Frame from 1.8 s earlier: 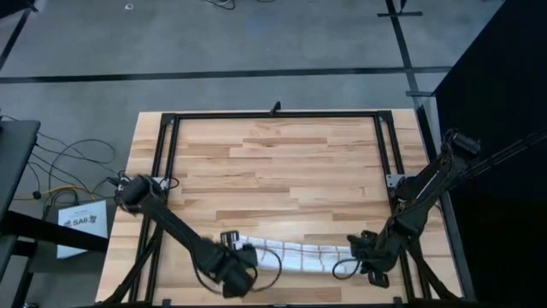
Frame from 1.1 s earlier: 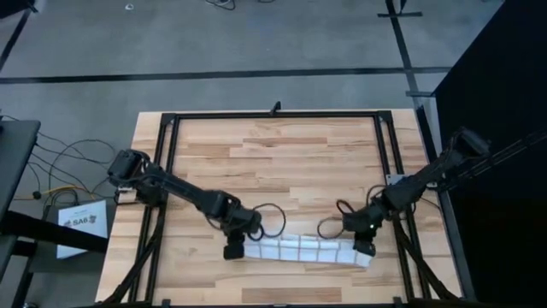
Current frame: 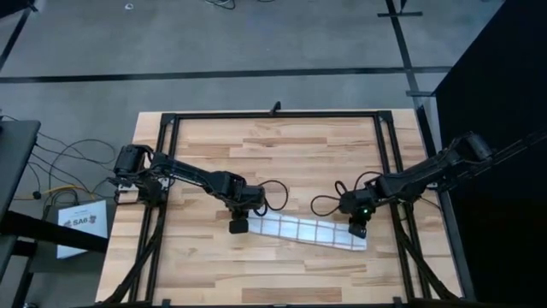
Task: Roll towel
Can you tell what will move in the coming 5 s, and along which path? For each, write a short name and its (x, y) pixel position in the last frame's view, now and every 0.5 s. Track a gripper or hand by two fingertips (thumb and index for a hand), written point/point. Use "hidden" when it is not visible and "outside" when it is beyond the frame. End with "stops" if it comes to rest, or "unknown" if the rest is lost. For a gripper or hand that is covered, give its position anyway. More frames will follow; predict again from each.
white checkered towel: (303, 230) (299, 222) (299, 221) (299, 221) (299, 221) (299, 221) (298, 221) (296, 217) (289, 204) (285, 192) (284, 192)
left gripper: (244, 218)/(244, 213) (244, 209)/(244, 204) (244, 209)/(247, 199) (247, 215)/(252, 196) (246, 217)/(248, 197) (246, 214)/(248, 194) (246, 214)/(246, 197) (243, 209)/(243, 202) (235, 201)/(234, 196) (229, 189)/(228, 184) (225, 187)/(225, 182)
right gripper: (354, 230)/(353, 225) (351, 222)/(350, 216) (335, 222)/(332, 216) (337, 236)/(333, 219) (341, 238)/(333, 213) (344, 238)/(335, 209) (337, 239)/(330, 215) (338, 228)/(333, 217) (339, 211)/(338, 205) (336, 196)/(335, 191) (332, 195)/(330, 192)

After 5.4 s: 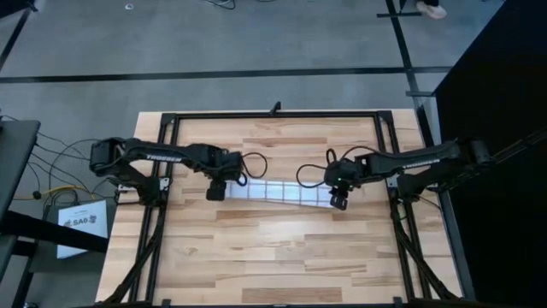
white checkered towel: (284, 192) (285, 191) (282, 190) (280, 190) (277, 189) (274, 188) (271, 187) (269, 190) (270, 188) (273, 186) (275, 183)
left gripper: (223, 187)/(224, 181) (226, 177)/(227, 172) (225, 179)/(228, 171) (224, 181)/(229, 170) (223, 180)/(227, 170) (222, 178)/(225, 171) (219, 180)/(222, 173) (215, 185)/(219, 176) (216, 185)/(220, 176) (220, 182)/(222, 174) (223, 180)/(224, 173)
right gripper: (331, 193)/(329, 191) (321, 197)/(320, 194) (322, 199)/(320, 196) (322, 200)/(320, 198) (322, 201)/(320, 198) (321, 201)/(320, 198) (316, 196)/(315, 192) (315, 192)/(314, 188) (316, 190)/(315, 186) (318, 189)/(317, 184) (319, 187)/(319, 182)

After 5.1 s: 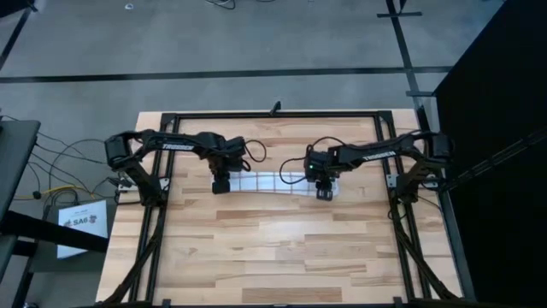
white checkered towel: (275, 182) (276, 181) (276, 181) (275, 181) (275, 181) (275, 181) (280, 181) (286, 181) (287, 181) (290, 181) (292, 181)
left gripper: (224, 180)/(225, 173) (224, 174)/(223, 168) (223, 173)/(223, 167) (222, 173)/(222, 167) (222, 179)/(222, 172) (220, 185)/(220, 179) (227, 180)/(227, 175) (236, 173)/(235, 169) (238, 173)/(237, 169) (242, 172)/(241, 169) (246, 172)/(245, 169)
right gripper: (320, 187)/(319, 181) (328, 186)/(327, 181) (326, 187)/(325, 182) (327, 190)/(326, 185) (327, 194)/(326, 189) (329, 195)/(328, 190) (329, 192)/(328, 188) (325, 191)/(323, 188) (321, 191)/(320, 188) stops

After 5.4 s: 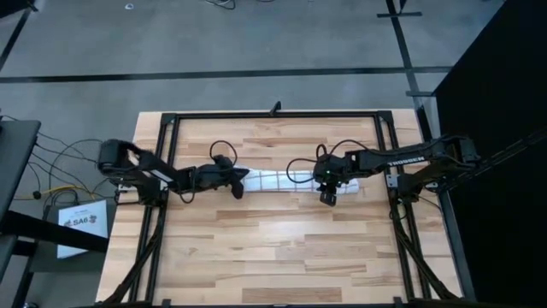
left gripper: (250, 172)/(249, 169) (245, 172)/(244, 169) (246, 177)/(245, 175) (244, 183)/(243, 179) (236, 181)/(235, 177) (226, 175)/(225, 172) (240, 163)/(239, 160) (240, 166)/(239, 163) (245, 166)/(245, 164) (239, 171)/(239, 169) (235, 175)/(235, 174)
right gripper: (318, 190)/(316, 187) (317, 190)/(315, 187) (322, 188)/(321, 185) (325, 185)/(324, 181) (325, 184)/(324, 180) (326, 186)/(325, 181) (309, 179)/(308, 176) (302, 176)/(301, 175) (292, 176)/(292, 174) (306, 167)/(306, 165) (313, 166)/(313, 165)
passerby's hand: outside outside (438, 14)/(443, 19) (384, 22)/(388, 27) (294, 27)/(299, 32) (205, 27)/(210, 32) (74, 27)/(80, 33) (8, 19)/(15, 29) outside outside outside

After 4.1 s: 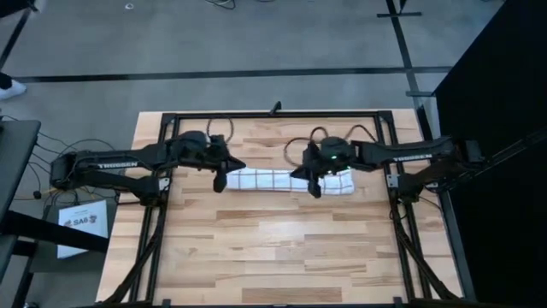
left gripper: (246, 166)/(246, 164) (237, 172)/(237, 170) (235, 176)/(235, 175) (230, 180)/(230, 178) (224, 183)/(224, 181) (219, 187)/(219, 185) (216, 185)/(216, 184) stops
right gripper: (290, 175)/(290, 174) (310, 165)/(310, 163) (314, 167)/(314, 165) (317, 173)/(317, 171) (321, 179)/(321, 178) (325, 186)/(325, 184) (331, 184)/(331, 183) (337, 183)/(337, 182) stops

